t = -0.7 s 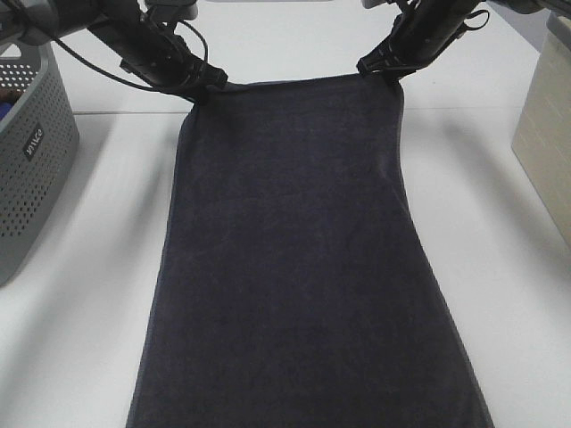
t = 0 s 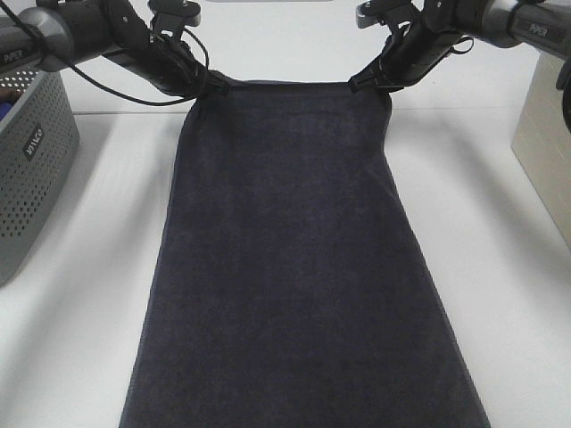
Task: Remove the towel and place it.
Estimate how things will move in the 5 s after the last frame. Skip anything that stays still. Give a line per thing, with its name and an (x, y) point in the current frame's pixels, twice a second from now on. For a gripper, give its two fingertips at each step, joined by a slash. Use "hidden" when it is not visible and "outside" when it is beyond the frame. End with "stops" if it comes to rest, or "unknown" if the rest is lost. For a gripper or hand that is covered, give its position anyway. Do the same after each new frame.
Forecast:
dark navy towel: (296, 267) (293, 270) (292, 275) stops
left gripper: (228, 86)/(223, 93) (230, 99)/(225, 105) (232, 111)/(226, 117) (230, 108)/(217, 116) (224, 99)/(209, 108) (217, 90)/(204, 98) outside outside outside outside outside
right gripper: (350, 86)/(356, 91) (343, 91)/(349, 96) (337, 99)/(344, 103) (338, 100)/(354, 107) (352, 94)/(378, 97) (372, 85)/(406, 80) outside outside outside outside outside

